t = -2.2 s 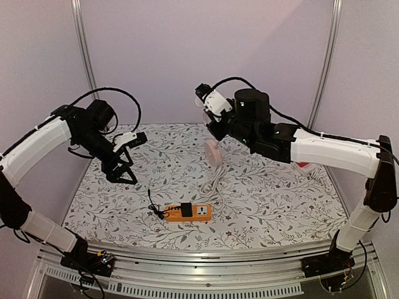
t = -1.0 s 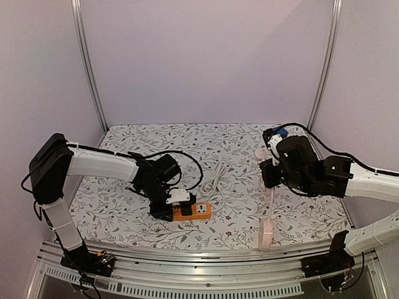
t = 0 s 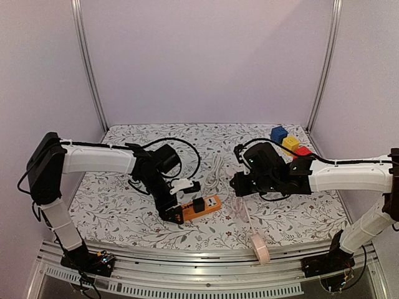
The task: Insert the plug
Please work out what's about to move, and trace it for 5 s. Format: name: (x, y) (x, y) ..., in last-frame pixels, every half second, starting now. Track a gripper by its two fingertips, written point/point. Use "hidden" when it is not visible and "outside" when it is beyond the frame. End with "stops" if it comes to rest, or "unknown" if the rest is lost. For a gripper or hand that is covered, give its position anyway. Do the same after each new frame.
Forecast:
small pink plug: (232, 172) (220, 189) (219, 194) (216, 195) (213, 195) (210, 194) (207, 194) (211, 196) (215, 197) (222, 199) (218, 192)
round pink socket hub: (260, 249) (269, 250) (270, 250) (268, 248) (266, 247) (264, 247) (261, 247) (267, 247) (273, 247) (282, 247) (275, 244)
robot's left gripper: (176, 205)/(182, 223) (161, 186)/(167, 202) (153, 182)/(160, 195) (167, 201)/(171, 211) (172, 208)/(175, 219) (169, 199)/(172, 209) (188, 174)/(197, 183) (199, 190)/(206, 195) (196, 176)/(200, 185) (205, 181)/(200, 198) (216, 185)/(211, 201)
robot's right gripper: (231, 183)/(233, 183) (220, 201)/(222, 201) (219, 206)/(220, 206) (215, 207)/(216, 207) (213, 204)/(214, 204) (214, 205)/(216, 205) (209, 206)/(211, 205) (215, 207)/(217, 206) (218, 208)/(219, 207) (226, 208)/(227, 207) (220, 203)/(221, 202)

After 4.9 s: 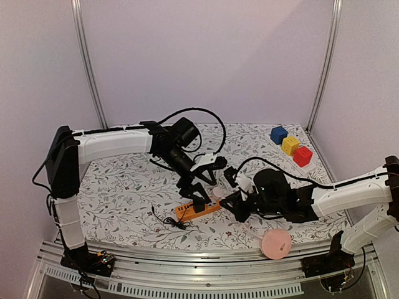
small pink plug: (218, 192) (216, 191) (216, 188) (217, 185) (216, 184) (215, 184) (214, 184) (213, 184) (213, 184) (219, 190) (214, 196)
round pink socket hub: (276, 244) (274, 244) (272, 244) (268, 245) (266, 245) (264, 245) (263, 245) (262, 245) (262, 245) (271, 244) (269, 244)
robot's left gripper: (215, 184)/(209, 202) (217, 186)/(211, 200) (217, 186)/(210, 200) (217, 188)/(214, 194) (216, 188)/(213, 194) (215, 187)/(212, 193) (214, 188)/(211, 194) (213, 189)/(210, 195) (213, 189)/(210, 195) (216, 185)/(209, 201) (181, 187)/(179, 200)
robot's right gripper: (221, 202)/(222, 201) (219, 201)/(220, 200) (219, 199)/(220, 198) (218, 195)/(219, 194) (215, 194)/(222, 188) (215, 190)/(227, 176) (211, 191)/(219, 179) (210, 188)/(214, 181) (211, 188)/(213, 184) (216, 189)/(220, 186) (215, 197)/(221, 196)

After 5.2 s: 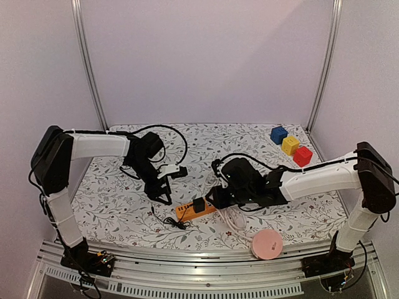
orange power strip: (198, 209) (197, 208) (194, 207) (193, 207) (193, 207) (193, 207) (193, 207) (193, 207) (193, 208) (214, 193) (247, 174)
black power adapter: (199, 205) (198, 204) (195, 203) (194, 202) (194, 202) (195, 202) (195, 202) (195, 202) (195, 203) (215, 189) (246, 170)
small pink plug: (210, 198) (211, 200) hidden hidden hidden (206, 197) (206, 197) hidden hidden hidden (257, 175)
round pink socket hub: (267, 244) (268, 243) (263, 240) (261, 239) (261, 239) (261, 239) (261, 239) (261, 239) (262, 239) (260, 237) (256, 229)
robot's left gripper: (170, 194)/(171, 204) (171, 199)/(172, 209) (173, 203)/(174, 211) (174, 204)/(175, 212) (175, 199)/(176, 208) (174, 195)/(176, 204) (167, 182)/(169, 193) (125, 175)/(132, 187) (122, 174)/(129, 186) (120, 172)/(128, 183) (119, 168)/(127, 179)
robot's right gripper: (208, 197)/(215, 195) (208, 197)/(215, 195) (203, 199)/(210, 196) (204, 198)/(211, 196) (205, 201)/(211, 199) (208, 206)/(220, 200) (200, 197)/(214, 177) (194, 212)/(189, 189) (198, 210)/(195, 201) (203, 201)/(202, 195) (258, 168)/(262, 164)

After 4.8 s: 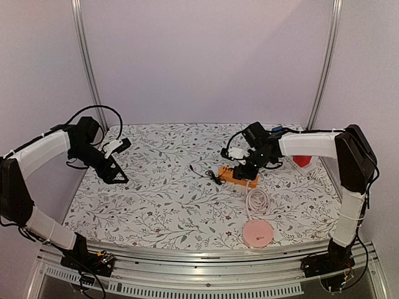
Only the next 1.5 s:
orange power strip: (238, 176) (264, 169) stops
black power adapter: (238, 173) (263, 165) stops
small pink plug: (249, 177) (273, 171) stops
round pink socket hub: (258, 234) (251, 219) stops
robot's left gripper: (119, 170)/(127, 181) (117, 168)/(125, 179) (97, 164)/(109, 175) (75, 170)/(92, 172)
robot's right gripper: (239, 177)/(242, 172) (263, 175)/(276, 165) (258, 149)/(275, 140) (297, 144)/(318, 146)

